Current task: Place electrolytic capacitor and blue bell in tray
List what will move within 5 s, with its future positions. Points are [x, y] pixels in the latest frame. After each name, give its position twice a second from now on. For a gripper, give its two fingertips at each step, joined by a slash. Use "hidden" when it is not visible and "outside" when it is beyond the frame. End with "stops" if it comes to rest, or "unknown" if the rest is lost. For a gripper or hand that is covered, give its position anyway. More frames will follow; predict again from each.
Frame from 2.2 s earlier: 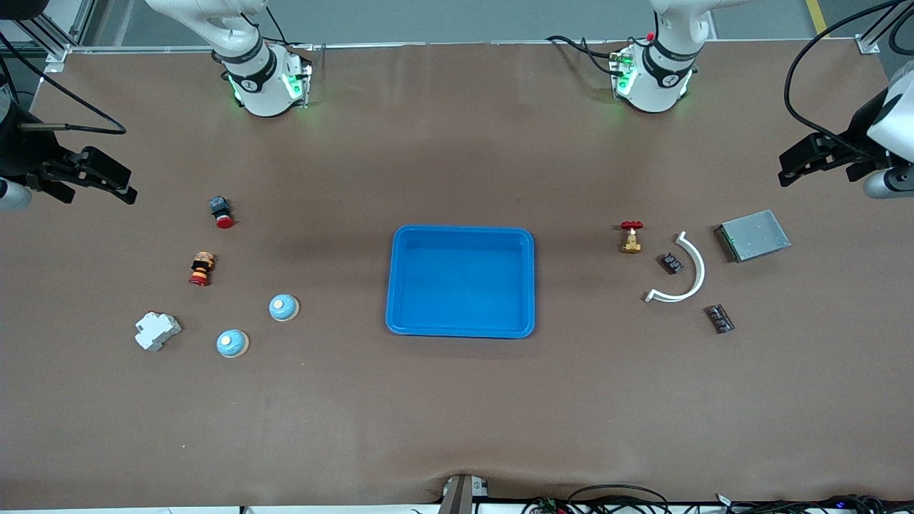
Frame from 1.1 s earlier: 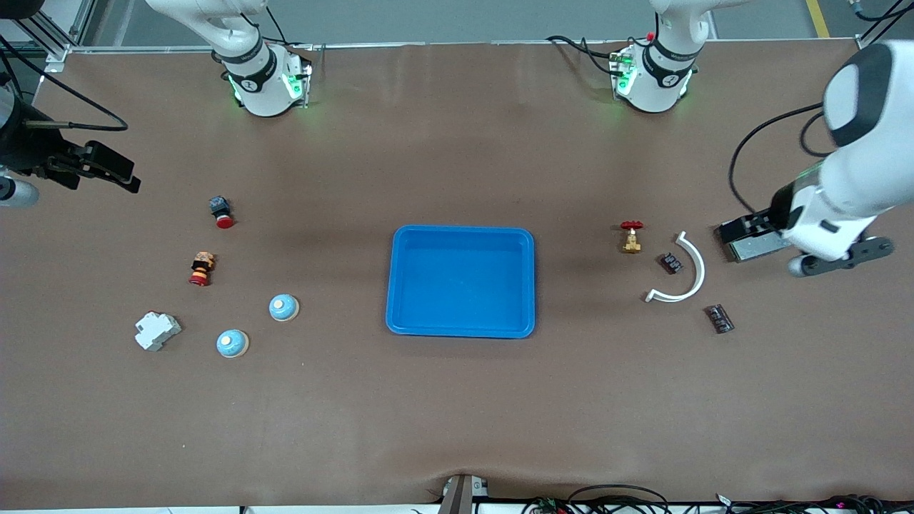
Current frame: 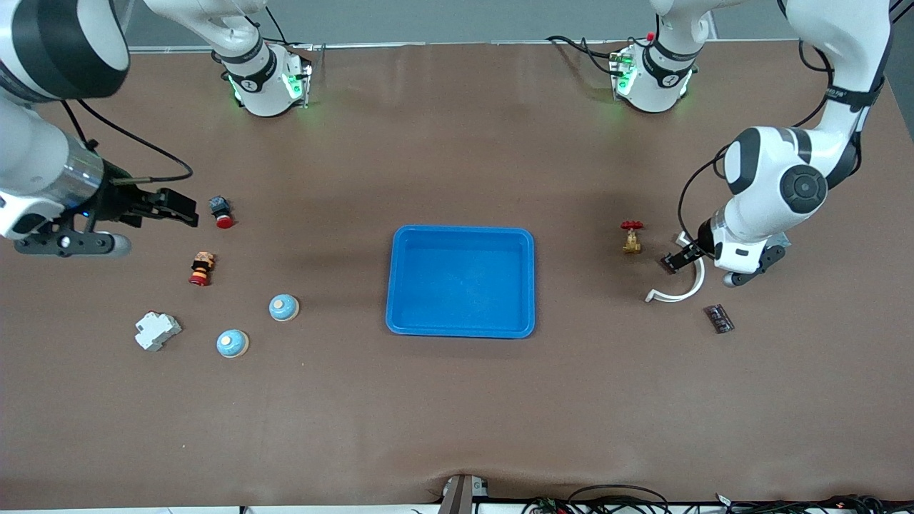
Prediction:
small black electrolytic capacitor: [670, 263] [670, 263] [670, 263] [667, 266] [638, 266] [565, 249] [515, 256] [503, 264] stops
light blue bell: [284, 307] [284, 307] [284, 307] [284, 307] [284, 307] [284, 307] [284, 307] [284, 307] [284, 307] [299, 306] [331, 302]
robot's left gripper: [674, 263]/[700, 246] [668, 270]/[687, 255] [665, 270]/[678, 259] [662, 271]/[671, 264] [635, 271]/[645, 263] [564, 253]/[574, 244] [512, 257]/[521, 247] [505, 264]/[514, 255] [497, 272]/[513, 256] [543, 280]/[570, 249] [667, 298]/[701, 271]
robot's right gripper: [143, 222]/[195, 221] [183, 246]/[232, 244] [225, 277]/[269, 277] [242, 298]/[283, 296] [258, 308]/[295, 305] [263, 311]/[299, 309] [264, 314]/[300, 312] [265, 314]/[301, 312] [271, 314]/[295, 313] [285, 313]/[310, 312] [315, 308]/[340, 308]

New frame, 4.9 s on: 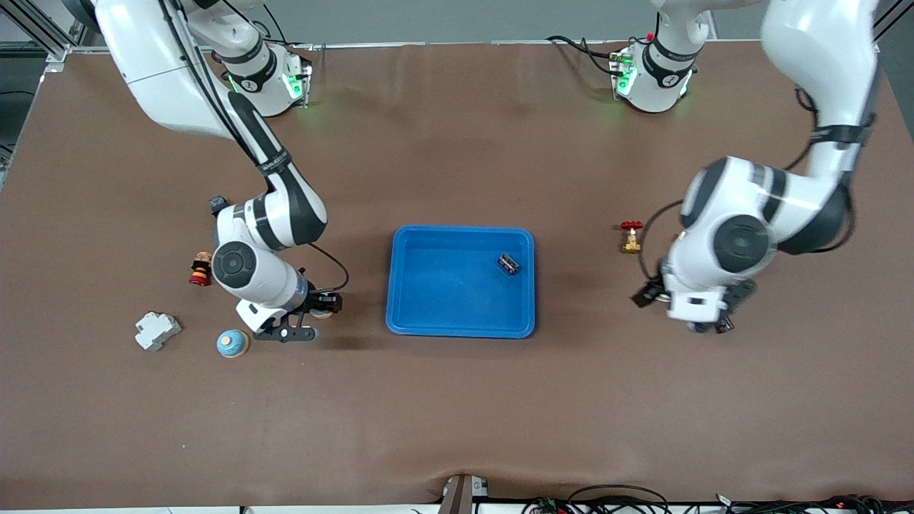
dark brown electrolytic capacitor: [720, 318] [720, 318] [720, 318] [720, 318] [719, 320] [716, 324] [658, 320] [567, 300] [526, 299] [502, 300] [505, 299]
light blue bell: [321, 304] [367, 293] [405, 276] [419, 272] [427, 269] stops
robot's left gripper: [639, 294]/[672, 265] [717, 311]/[753, 289] [719, 323]/[747, 308] [714, 325]/[736, 313] [712, 324]/[730, 314] [711, 327]/[722, 322] [653, 324]/[663, 318] [565, 303]/[575, 296] [511, 295]/[521, 287] [500, 303]/[508, 295] [496, 309]/[513, 292]
robot's right gripper: [309, 309]/[334, 309] [353, 296]/[380, 298] [383, 280]/[409, 284] [406, 263]/[430, 269] [413, 268]/[436, 274] [411, 265]/[445, 275] [408, 275]/[444, 286] [343, 286]/[383, 295] [277, 302]/[318, 302] [240, 319]/[282, 315] [218, 331]/[260, 324]

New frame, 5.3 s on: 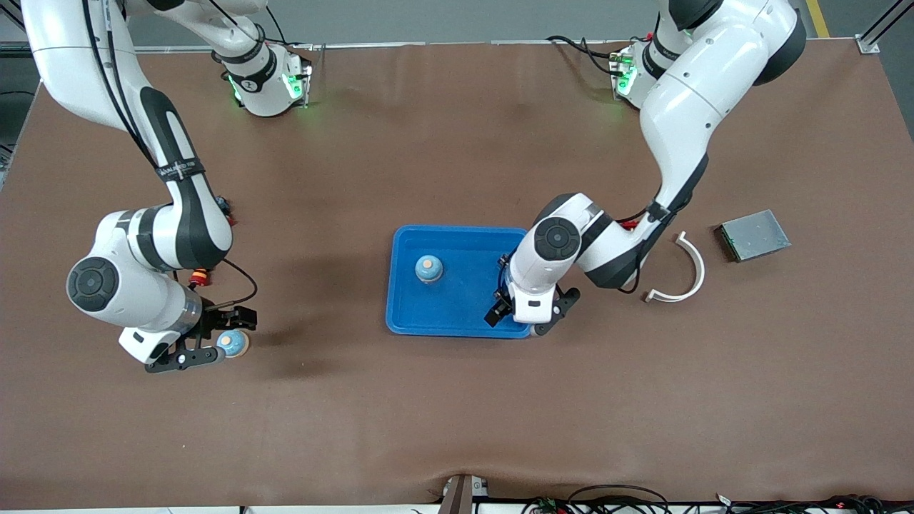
light blue bell: [231, 343] [231, 343] [231, 343] [231, 343] [231, 343] [231, 343] [231, 343] [231, 343] [234, 344] [252, 351] [294, 343]
robot's left gripper: [494, 318]/[519, 293] [533, 331]/[564, 305] [616, 323]/[655, 298] [669, 306]/[713, 282] [751, 263]/[806, 245] [773, 208]/[833, 192] [777, 179]/[837, 168] [791, 153]/[852, 144] [758, 139]/[821, 135] [780, 141]/[843, 137] [785, 142]/[848, 137]
robot's right gripper: [210, 334]/[252, 326] [200, 341]/[241, 331] [204, 350]/[244, 338] [202, 356]/[241, 344] [205, 358]/[243, 347] [211, 356]/[247, 346] [214, 355]/[250, 346] [218, 355]/[249, 347] [222, 355]/[248, 348] [239, 361]/[266, 355] [278, 352]/[305, 351]

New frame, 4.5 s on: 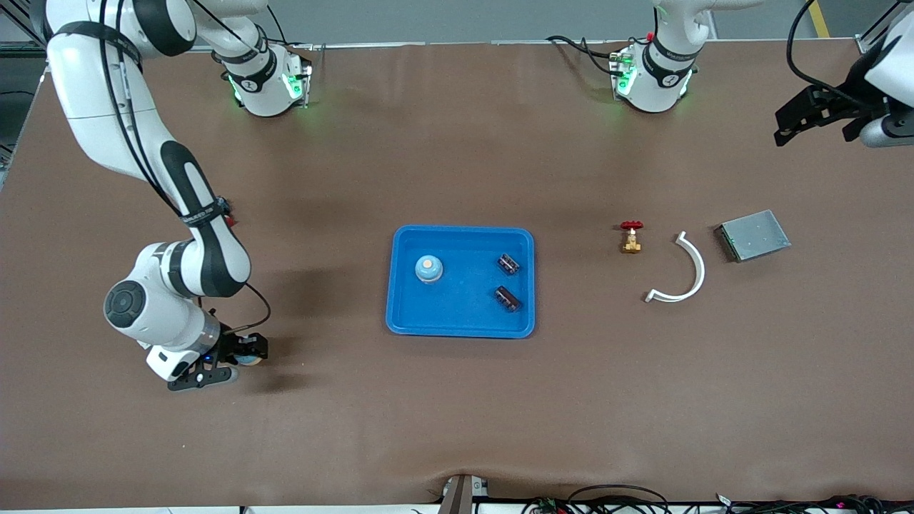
light blue bell: [249, 351] [291, 344] [336, 332] [382, 315] [411, 306] [421, 304] stops
robot's right gripper: [236, 360]/[263, 355] [274, 353]/[301, 351] [325, 337]/[353, 339] [368, 316]/[395, 321] [396, 309]/[422, 315] [406, 308]/[431, 314] [403, 307]/[434, 315] [397, 314]/[434, 323] [362, 323]/[401, 333] [301, 335]/[344, 342] [241, 335]/[287, 337]

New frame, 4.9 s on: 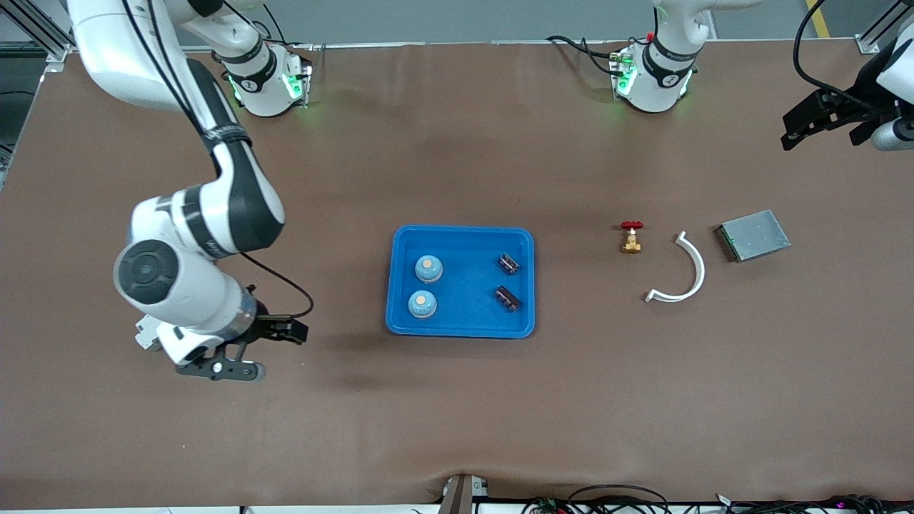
robot's right gripper: [253, 336]/[298, 339] [192, 323]/[240, 325] [133, 296]/[185, 299] [71, 260]/[126, 266] [42, 216]/[97, 223] [58, 201]/[113, 208] [58, 196]/[113, 203] [50, 199]/[105, 205] stops

